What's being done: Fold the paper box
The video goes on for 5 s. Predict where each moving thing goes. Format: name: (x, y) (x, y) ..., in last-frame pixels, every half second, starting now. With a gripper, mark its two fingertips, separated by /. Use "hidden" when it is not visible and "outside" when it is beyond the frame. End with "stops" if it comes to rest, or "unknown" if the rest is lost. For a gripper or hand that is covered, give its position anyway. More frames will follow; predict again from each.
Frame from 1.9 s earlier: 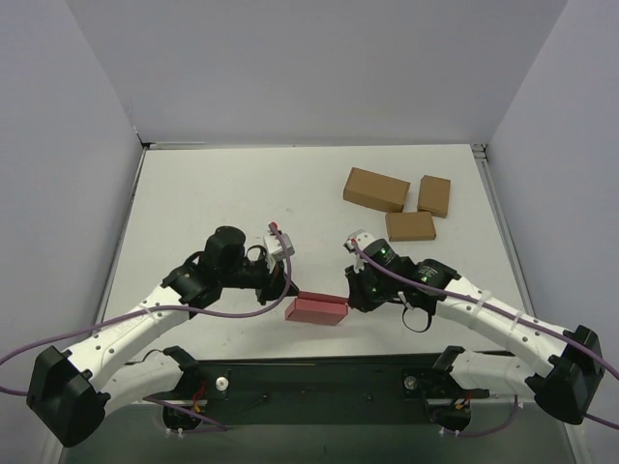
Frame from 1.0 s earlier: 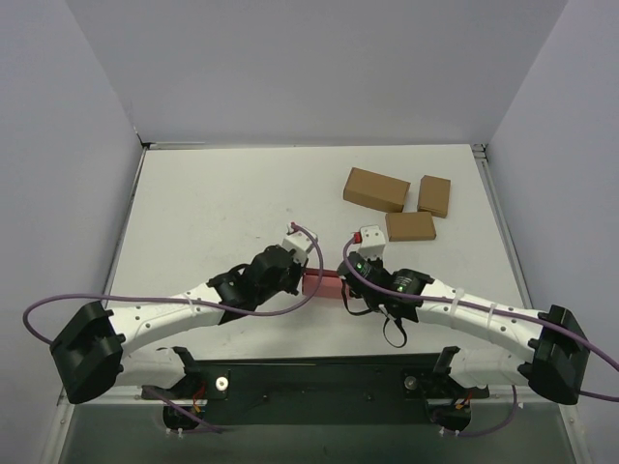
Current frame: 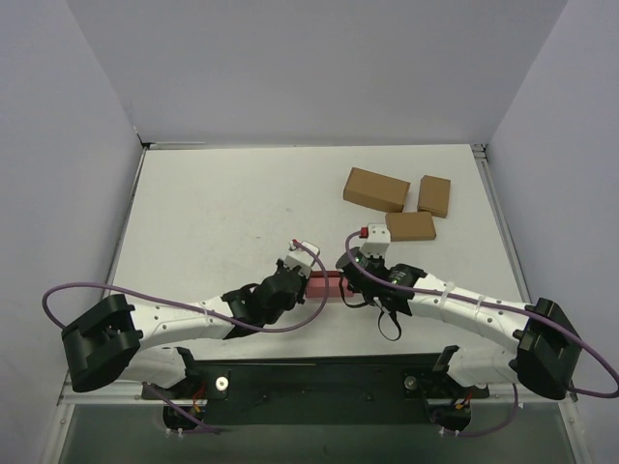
pink paper box: (328, 285) (328, 285) (328, 284) (329, 282) (329, 281) (329, 282) (329, 283) (330, 285) (335, 289) (339, 289) (340, 289)
robot's right gripper: (354, 275)/(354, 275) (354, 274)/(354, 274) (357, 277)/(357, 277) (358, 279)/(358, 279) (358, 279)/(358, 279) (358, 280)/(358, 280) (358, 280)/(358, 280) (359, 283)/(359, 283) (365, 290)/(372, 291) (362, 283)/(373, 286) (357, 283)/(368, 287)

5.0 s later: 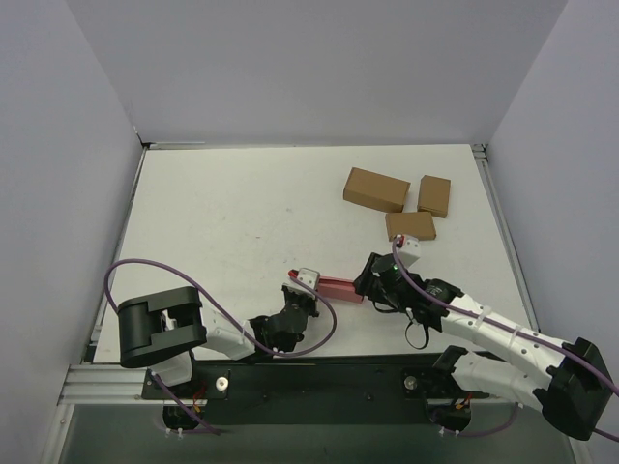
robot's left gripper: (315, 280)/(315, 280) (315, 280)/(315, 280) (315, 280)/(315, 280) (316, 280)/(316, 280) (305, 279)/(320, 285) (303, 289)/(322, 303) (299, 280)/(320, 290) (301, 285)/(321, 291) (305, 285)/(324, 289) (305, 281)/(324, 284) (309, 285)/(326, 288)

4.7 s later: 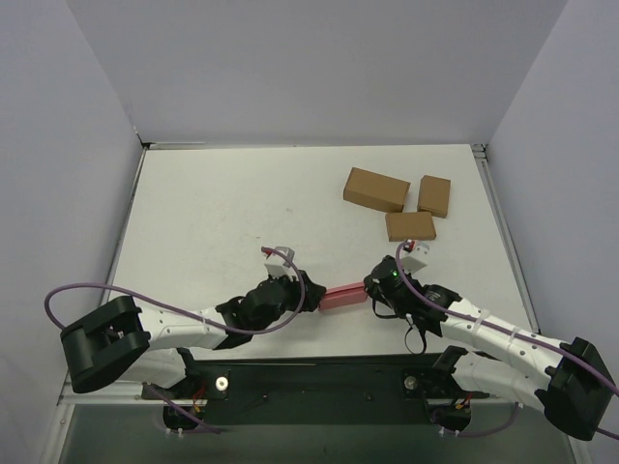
pink paper box: (343, 296) (343, 296) (344, 296) (346, 295) (351, 294) (357, 294) stops
robot's left gripper: (307, 285)/(325, 288) (312, 287)/(325, 290) (318, 289)/(326, 292) (319, 288)/(327, 292) (327, 286)/(336, 290) (330, 286)/(339, 289) (330, 286)/(339, 290) (331, 285)/(340, 289) (321, 274)/(343, 285) (307, 282)/(328, 289) (309, 283)/(330, 290)
robot's right gripper: (367, 281)/(368, 282) (367, 281)/(368, 282) (367, 281)/(368, 282) (369, 283)/(370, 284) (377, 284)/(381, 285) (382, 287)/(392, 290) (382, 291)/(391, 294) (382, 291)/(386, 293) (381, 291)/(384, 293) (381, 291)/(384, 293) (381, 301)/(383, 302)

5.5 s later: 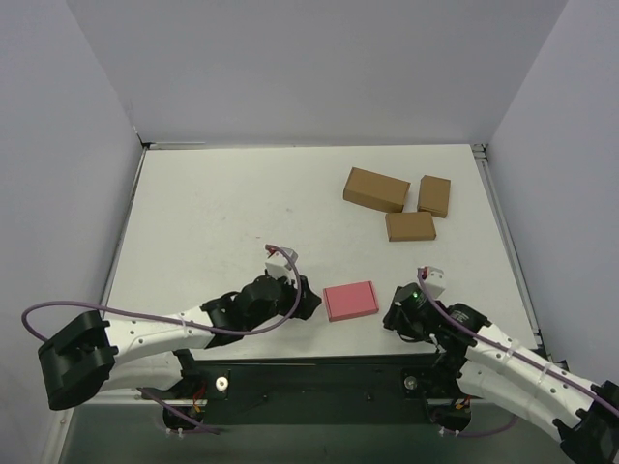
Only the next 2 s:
pink paper box: (350, 301) (349, 301) (338, 283) (327, 261) (327, 261)
robot's left gripper: (301, 292)/(321, 299) (315, 303)/(331, 305) (281, 263)/(300, 262) (229, 243)/(251, 239) (213, 235)/(240, 231)
robot's right gripper: (386, 321)/(397, 325) (361, 319)/(381, 319) (333, 296)/(354, 294) (318, 275)/(343, 274) (406, 222)/(437, 230)

